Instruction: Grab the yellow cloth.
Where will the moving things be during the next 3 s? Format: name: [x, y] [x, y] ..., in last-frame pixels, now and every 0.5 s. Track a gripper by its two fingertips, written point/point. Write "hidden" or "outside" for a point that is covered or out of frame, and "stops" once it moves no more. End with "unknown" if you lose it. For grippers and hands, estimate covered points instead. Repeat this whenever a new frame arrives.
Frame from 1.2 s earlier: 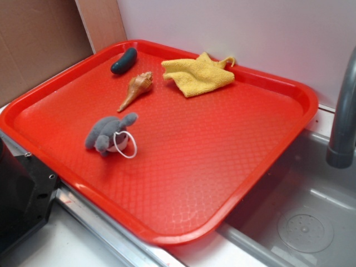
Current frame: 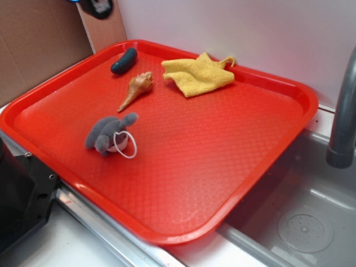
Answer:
yellow cloth: [199, 75] [199, 75] [199, 75] [200, 74] [202, 72] [201, 62] [195, 44]
robot's right gripper: [77, 2]/[102, 13] [140, 31]/[154, 50] [173, 56]/[180, 77] [176, 72]/[177, 89] [178, 78]/[178, 86] [178, 66]/[182, 71] [133, 32]/[142, 34]

